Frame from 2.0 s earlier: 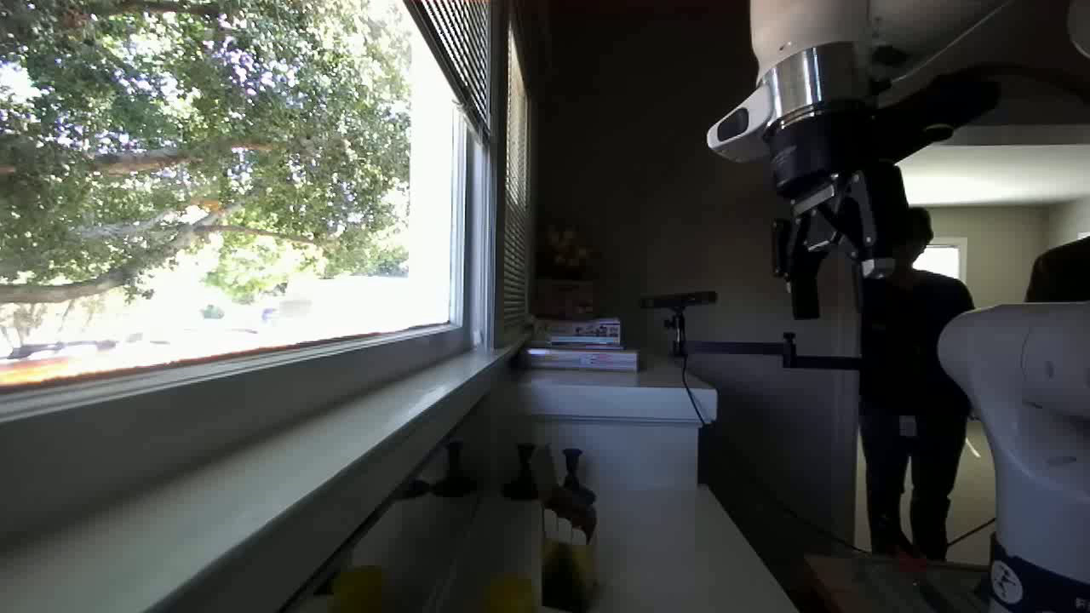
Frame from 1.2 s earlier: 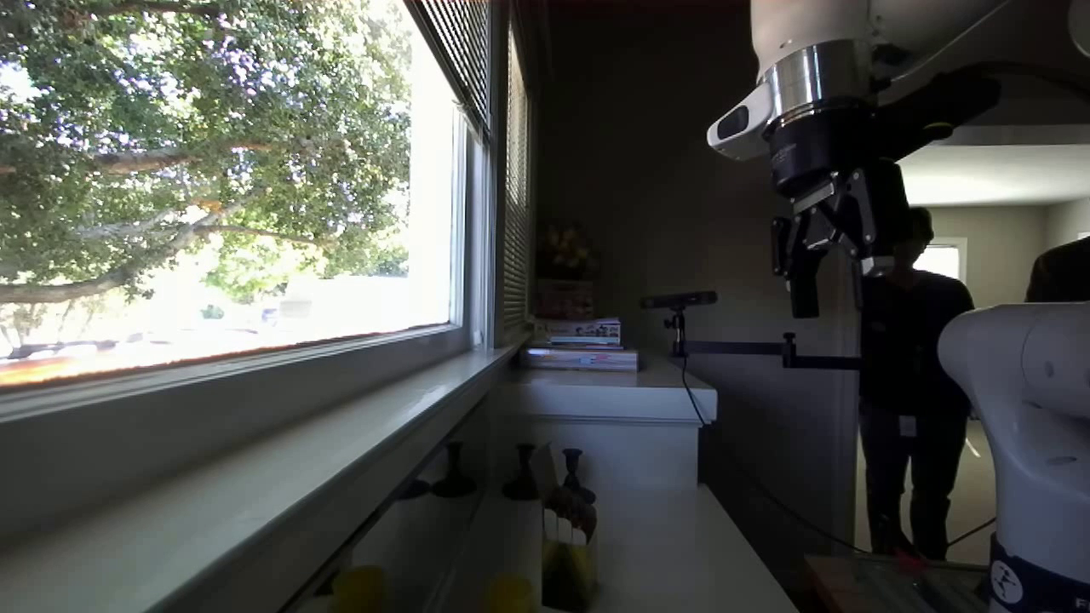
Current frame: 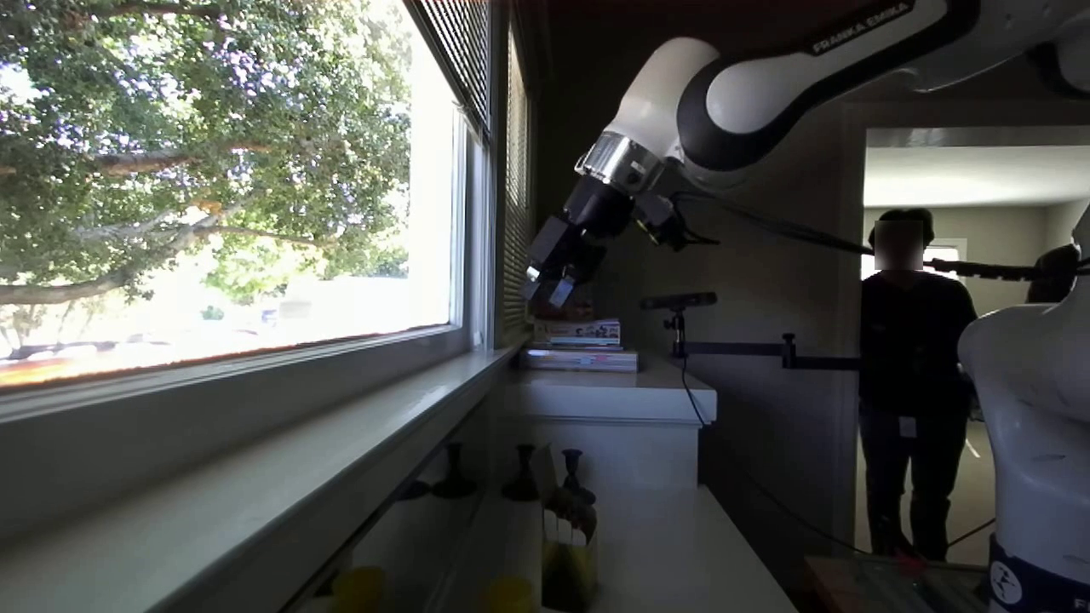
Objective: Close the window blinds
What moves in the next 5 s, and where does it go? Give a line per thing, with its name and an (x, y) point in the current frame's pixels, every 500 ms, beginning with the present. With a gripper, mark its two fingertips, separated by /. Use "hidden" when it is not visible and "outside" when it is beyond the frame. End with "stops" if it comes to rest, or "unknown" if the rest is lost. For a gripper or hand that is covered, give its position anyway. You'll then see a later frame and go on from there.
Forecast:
gripper: (553, 303)/(524, 297) (542, 306)/(508, 308) (538, 295)/(503, 298) (539, 306)/(503, 311) (524, 319)/(487, 324) (514, 320)/(477, 327) (496, 330)/(462, 336) (477, 339)/(458, 342) (464, 341)/(458, 342) (462, 332)/(456, 333) (479, 320)/(474, 321)

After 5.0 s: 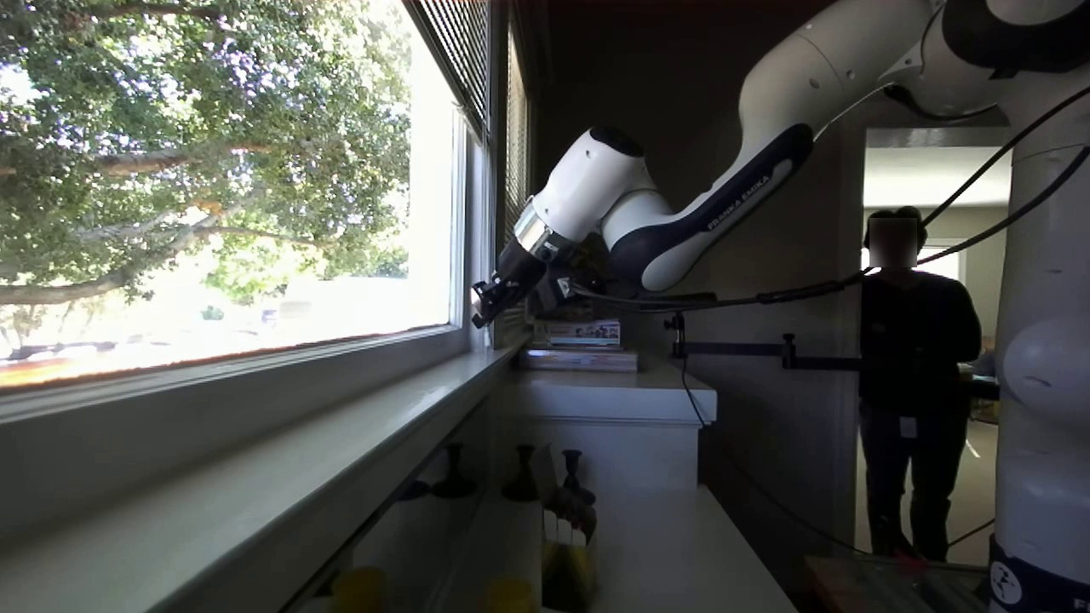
gripper: (479, 320)/(474, 321) (487, 317)/(482, 319) (480, 325)/(474, 327) (473, 340)/(467, 341) (477, 338)/(457, 343) (489, 327)/(450, 335) (492, 322)/(454, 331) (493, 325)/(456, 334) (489, 327)/(457, 335) (487, 330)/(462, 336) (477, 338)/(471, 339)

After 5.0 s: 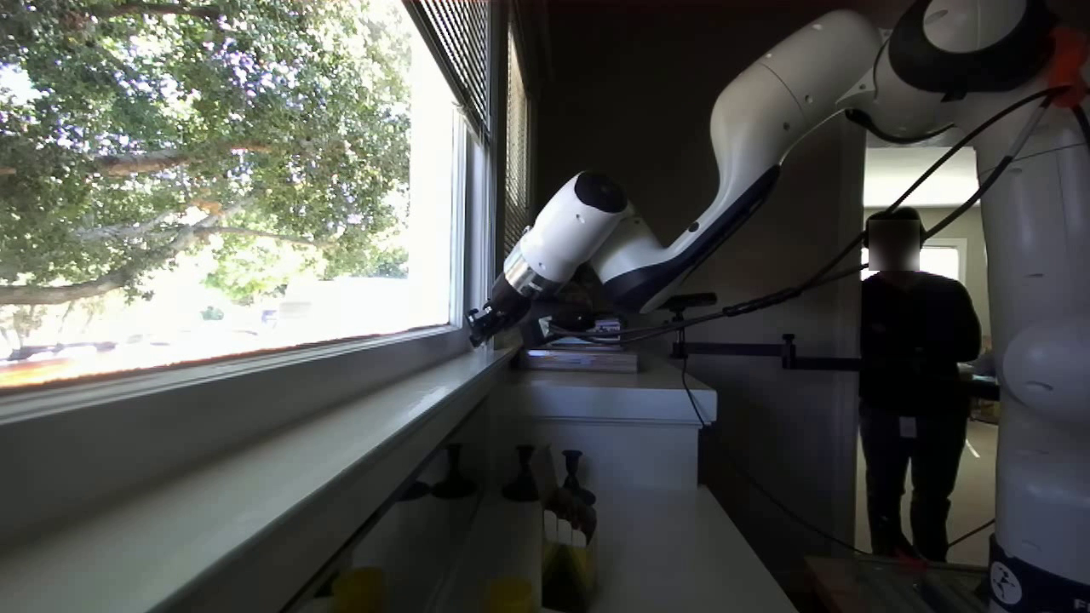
blind pull cord with white tassels: (484, 179) (484, 178) (482, 174) (468, 169) (437, 140) (397, 101) (358, 61) (321, 84) (250, 76) (163, 52) hidden
gripper: (477, 338)/(471, 339) (476, 338)/(470, 339) (473, 321)/(467, 322) (444, 312)/(439, 311) (408, 299)/(402, 296) (370, 216)/(364, 209) (316, 112)/(307, 96) (276, 140)/(263, 123) (211, 178)/(190, 162) (136, 133)/(108, 110) (67, 1)/outside

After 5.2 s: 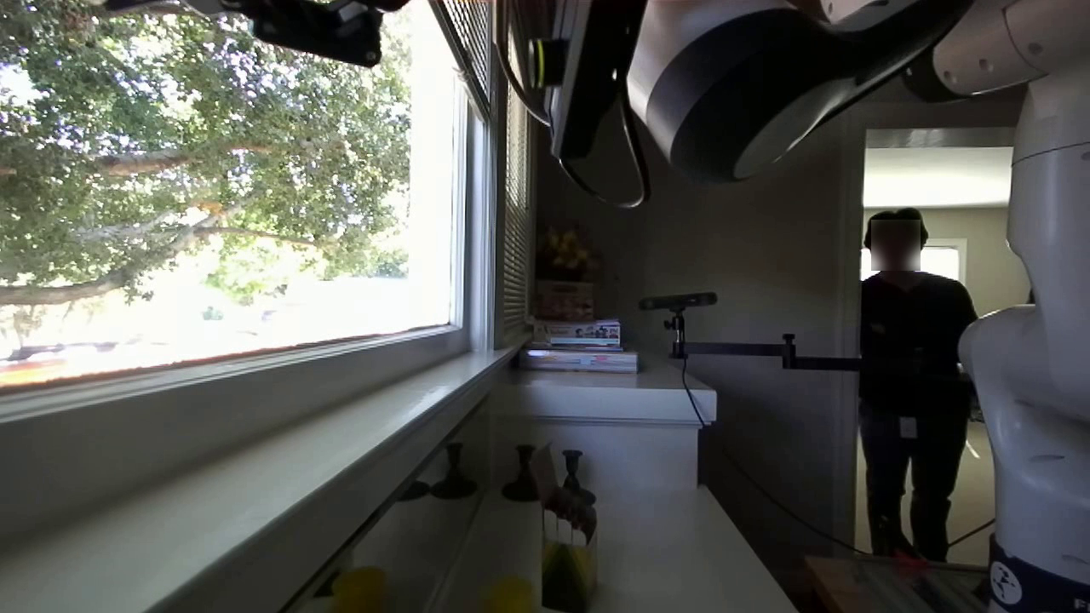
white window blinds: (465, 39) (457, 47) (448, 54) (436, 61) (435, 63) (443, 63) (427, 65) (375, 75) (301, 97) (258, 128) (241, 177)
blind pull cord with white tassels: hidden (170, 5) hidden hidden (299, 9) (363, 20) hidden hidden hidden hidden hidden
gripper: outside outside outside outside (283, 15)/outside (350, 24)/(342, 6) outside outside outside outside outside

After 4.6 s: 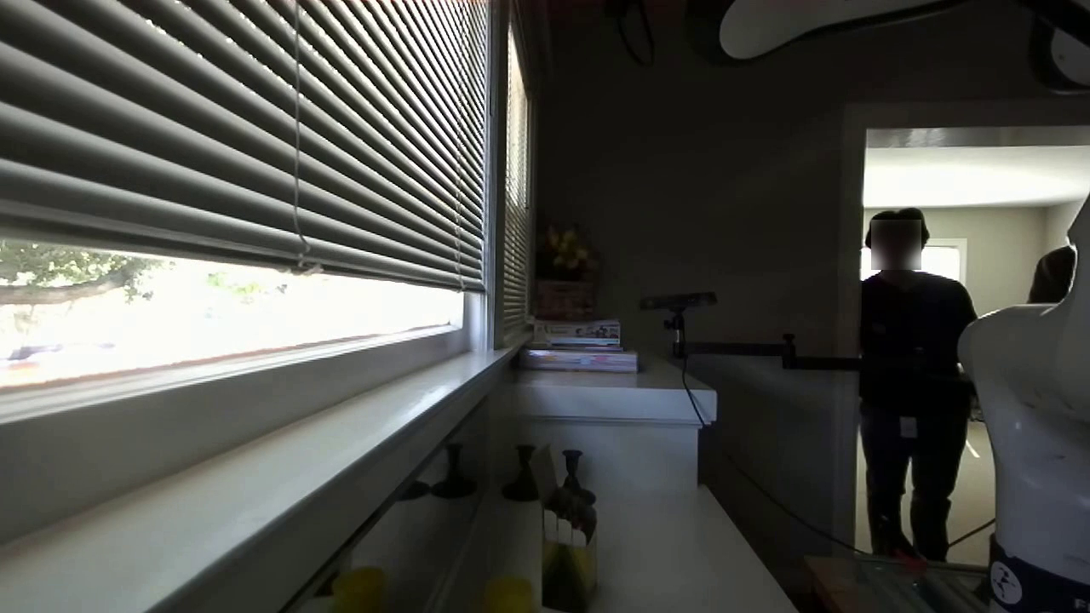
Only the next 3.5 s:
white window blinds: (252, 134) (238, 187) (230, 215) (225, 237) stops
gripper: outside outside outside outside outside (469, 103)/(426, 65) (510, 159)/(486, 158) (532, 165)/(520, 171)

